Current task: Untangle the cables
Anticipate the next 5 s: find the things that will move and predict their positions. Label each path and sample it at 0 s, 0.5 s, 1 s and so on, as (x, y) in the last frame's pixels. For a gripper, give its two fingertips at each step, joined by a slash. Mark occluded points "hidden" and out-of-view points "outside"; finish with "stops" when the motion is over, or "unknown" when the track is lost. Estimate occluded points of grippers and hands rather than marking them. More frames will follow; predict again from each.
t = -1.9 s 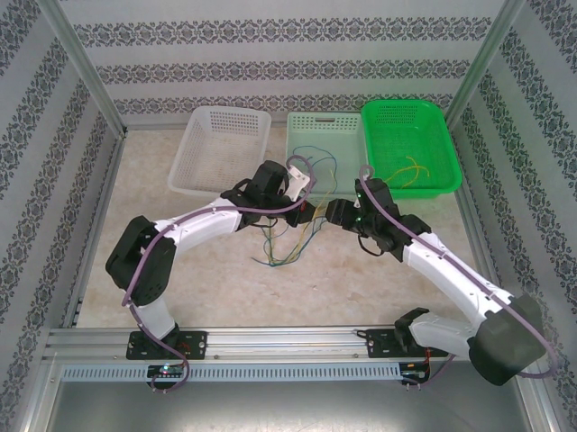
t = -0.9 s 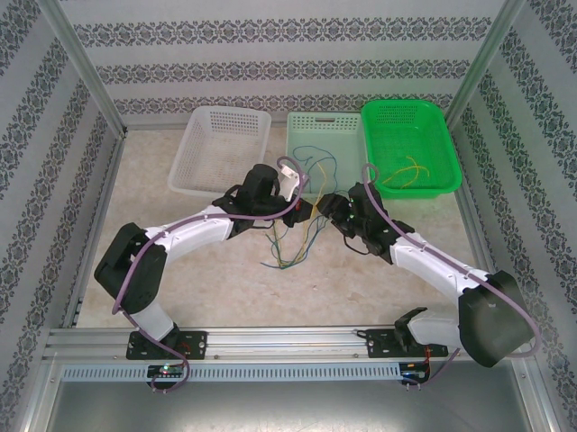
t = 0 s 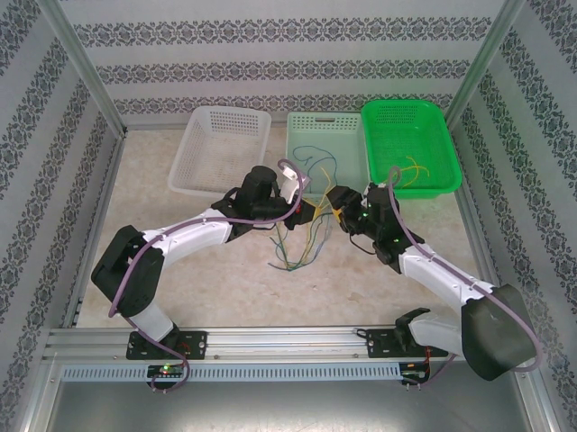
yellow cable: (312, 223) (311, 223) (304, 214) (293, 200) (282, 186) (285, 185) (288, 185) (291, 185) (291, 181) (283, 169) (266, 154)
blue cable: (307, 250) (307, 251) (307, 253) (308, 254) (309, 256) (309, 256) (309, 257) (309, 257) (309, 257) (312, 260) (318, 269)
blue cable: (301, 242) (300, 243) (300, 245) (302, 250) (303, 254) (304, 250) (304, 248) (304, 249) (304, 249) (305, 250) (307, 253)
green cable: (288, 239) (288, 239) (288, 237) (289, 235) (290, 232) (293, 227) (294, 226) (295, 226) (298, 226) (301, 226) (302, 230)
robot's left gripper: (319, 211)/(319, 211) (320, 212)/(320, 212) (307, 190)/(308, 191) (280, 158)/(280, 158) (287, 173)/(287, 173) (289, 176)/(289, 176) (295, 176)/(295, 176) (298, 178)/(298, 178) (297, 176)/(297, 176) (287, 161)/(287, 161) (259, 129)/(259, 130)
robot's right gripper: (327, 193)/(332, 207) (322, 200)/(324, 205) (337, 212)/(338, 212) (353, 228)/(354, 229) (331, 224)/(348, 233) (333, 218)/(352, 227) (303, 219)/(320, 226) (284, 223)/(296, 229) (290, 223)/(291, 224) (292, 228)/(293, 229) (297, 235)/(298, 236)

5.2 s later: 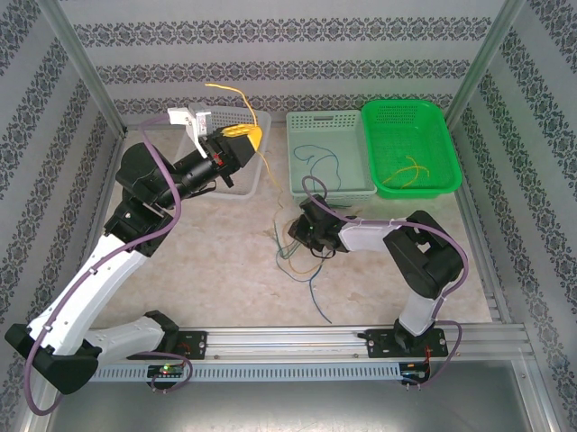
yellow cable: (259, 149) (263, 147) (262, 140) (276, 144) (287, 146) (341, 124) (396, 102) (417, 95) (412, 111) (412, 131) (419, 141)
robot's left gripper: (259, 130)/(259, 130) (264, 132)/(264, 132) (260, 131)/(261, 131) (280, 138)/(280, 138) (290, 138)/(290, 138) (278, 142)/(299, 142) (272, 148)/(295, 149) (268, 150)/(293, 150) (263, 157)/(289, 156) (261, 160)/(287, 160) (258, 171)/(285, 169)
robot's right gripper: (293, 233)/(299, 236) (280, 221)/(300, 230) (295, 215)/(318, 220) (291, 208)/(315, 199) (281, 199)/(298, 189) (326, 174)/(327, 174) (404, 116)/(405, 116) (420, 96)/(421, 96) (409, 116)/(410, 115) (400, 154)/(401, 154) (389, 154)/(416, 151)

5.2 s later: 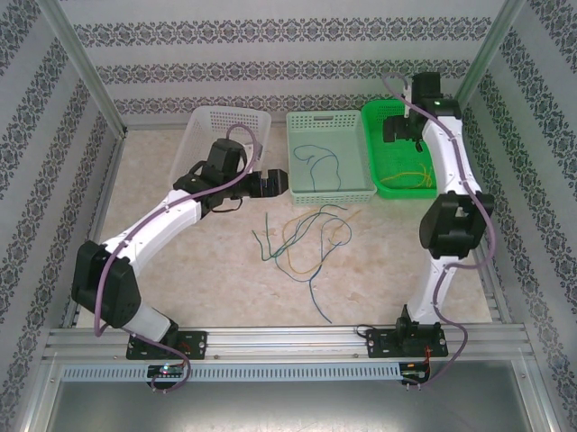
yellow cable: (308, 238) (308, 238) (308, 238) (308, 238) (314, 228) (321, 217) (329, 205) (329, 204) (329, 207) stops
blue cable: (322, 273) (322, 273) (322, 273) (322, 273) (326, 256) (331, 235) (335, 215) (341, 205) (348, 198) (354, 192) (336, 168)
blue cable: (312, 252) (312, 252) (312, 252) (312, 252) (320, 240) (329, 225) (339, 210) (344, 217) (348, 228) (352, 240) (352, 240)
robot's left gripper: (259, 183)/(286, 182) (275, 209)/(297, 215) (274, 229)/(294, 234) (260, 223)/(282, 225) (253, 213)/(277, 212) (252, 212)/(275, 211) (252, 211)/(275, 210) (255, 210)/(277, 209) (256, 206)/(277, 206) (257, 207)/(278, 206) (256, 211)/(277, 211)
robot's right gripper: (392, 135)/(423, 134) (367, 179)/(391, 185) (324, 247)/(344, 248) (308, 289)/(325, 285) (319, 300)/(319, 300) (324, 259)/(325, 259) (332, 227)/(332, 226) (321, 212)/(322, 212) (326, 226)/(327, 226) (347, 195)/(348, 195) (327, 151)/(333, 153)

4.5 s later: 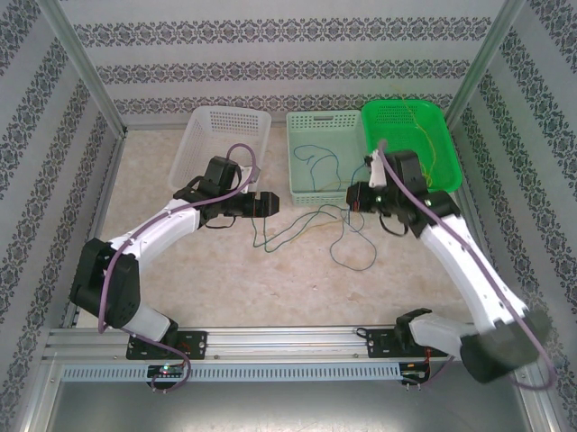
yellow cable: (328, 209) (328, 209) (328, 209) (330, 207) (334, 205) (346, 194) (362, 168) (390, 149) (407, 132) (403, 137) (403, 140)
blue cable: (354, 192) (336, 168) (334, 163) (334, 163) (334, 163) (329, 164) (325, 166) stops
blue cable: (352, 240) (352, 240) (352, 240) (352, 240) (352, 240) (343, 244) (323, 270) stops
robot's right gripper: (348, 196)/(348, 196) (327, 151)/(333, 153) (336, 166)/(357, 168) (355, 212)/(371, 216) (359, 208)/(360, 208) (363, 193)/(363, 193) (377, 173)/(378, 174) (418, 143)/(419, 143) (436, 105)/(437, 105) (421, 112)/(422, 112) (404, 129)/(429, 127)

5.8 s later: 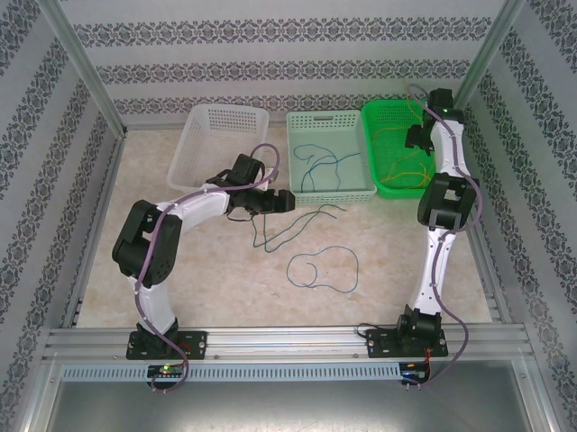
blue cable: (323, 270) (323, 270) (323, 270) (323, 270) (323, 270) (323, 270) (323, 270) (323, 270) (321, 266) (334, 224) (347, 181)
robot's left gripper: (273, 208)/(293, 207) (275, 208)/(295, 205) (273, 210)/(294, 208) (271, 209)/(291, 208) (281, 229)/(301, 233) (280, 229)/(300, 234) (279, 229)/(300, 234) (279, 229)/(300, 234) (279, 227)/(300, 232) (270, 219)/(292, 224) (268, 218)/(290, 223)
robot's right gripper: (415, 144)/(435, 148) (413, 157)/(430, 161) (406, 177)/(420, 182) (390, 149)/(414, 154) (361, 217)/(382, 222) (359, 242)/(380, 249) (353, 242)/(372, 248) (349, 260)/(365, 262) (354, 257)/(355, 257) (362, 215)/(363, 215) (369, 159)/(369, 159)

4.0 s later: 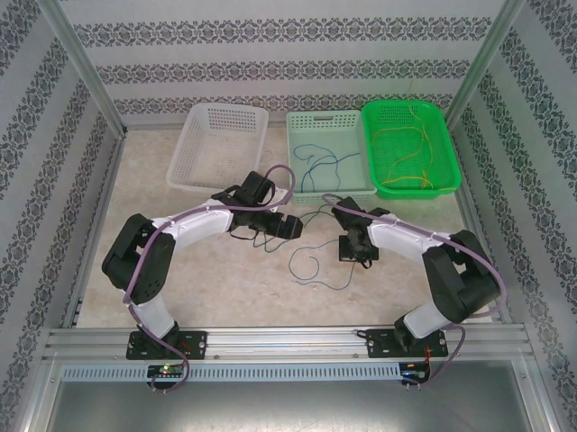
blue cable: (321, 266) (334, 224) (347, 181) (335, 142) (325, 158) (319, 166) stops
robot's left gripper: (279, 227)/(300, 232) (270, 219)/(292, 224) (268, 218)/(290, 223) (266, 221)/(288, 225) (265, 225)/(287, 229) (268, 229)/(289, 234) (265, 231)/(286, 237) (272, 227)/(291, 234) (273, 232)/(290, 239) (284, 235)/(284, 235) (276, 226)/(276, 227)
robot's right gripper: (354, 257)/(355, 257) (362, 216)/(363, 216) (368, 160)/(369, 160) (360, 113)/(360, 113) (342, 142)/(343, 142) (328, 153)/(353, 157) (322, 154)/(348, 157) (334, 189)/(356, 196) (340, 200)/(362, 209) (339, 201)/(361, 210) (334, 201)/(355, 209)

